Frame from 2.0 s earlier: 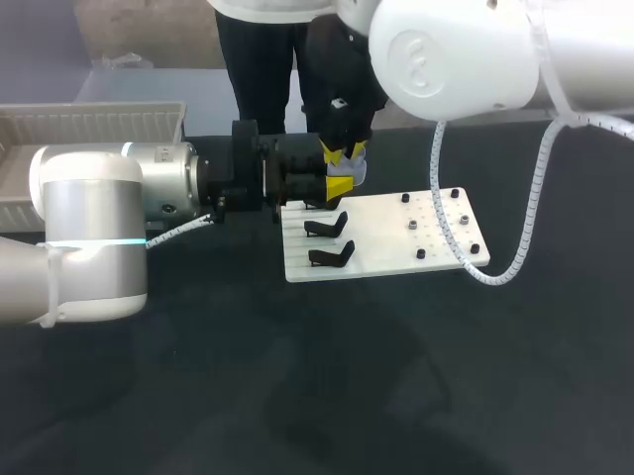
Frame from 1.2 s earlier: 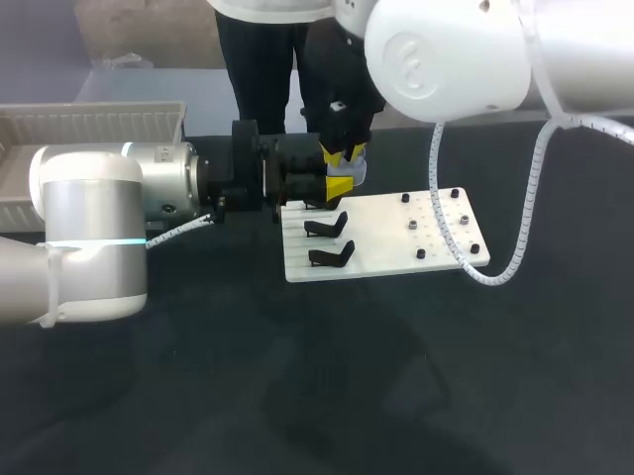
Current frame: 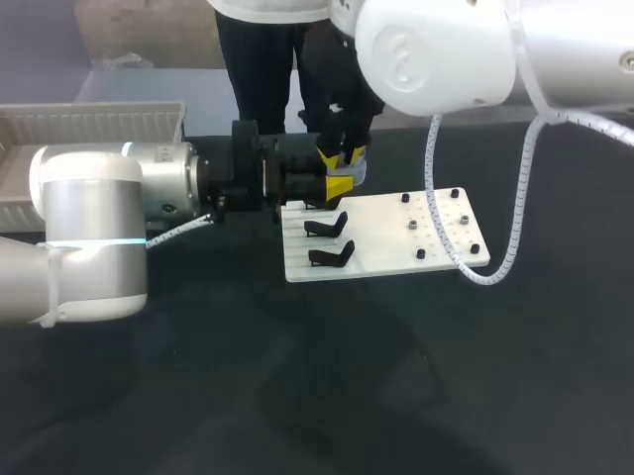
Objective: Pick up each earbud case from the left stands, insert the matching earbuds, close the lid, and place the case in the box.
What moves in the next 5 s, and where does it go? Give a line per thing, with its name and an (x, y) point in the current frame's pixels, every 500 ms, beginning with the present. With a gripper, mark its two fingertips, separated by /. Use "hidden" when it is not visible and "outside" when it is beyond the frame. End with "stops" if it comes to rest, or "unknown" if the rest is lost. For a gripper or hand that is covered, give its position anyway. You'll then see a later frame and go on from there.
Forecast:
robot's right gripper: (333, 166)/(346, 161) (332, 166)/(349, 160) (328, 158)/(347, 152) (341, 161)/(362, 156) (341, 186)/(358, 181) (329, 178)/(347, 173) (330, 153)/(351, 146) (346, 129)/(369, 123) (346, 135)/(369, 129) (350, 148)/(374, 144) (383, 131)/(421, 126)

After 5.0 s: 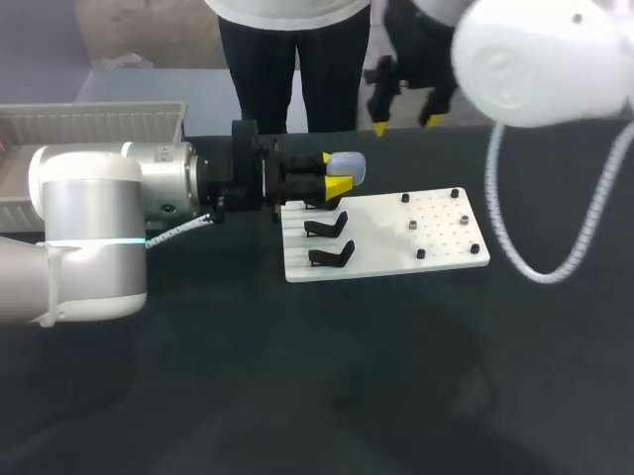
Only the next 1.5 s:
lavender earbud case: (345, 169) (257, 119) (167, 119) (135, 156)
robot's left gripper: (349, 167)/(351, 179) (259, 117)/(262, 130) (154, 109)/(160, 122) (123, 139)/(130, 149)
robot's right gripper: (383, 131)/(421, 126) (420, 158)/(484, 154) (417, 169)/(481, 165) (409, 185)/(473, 183)

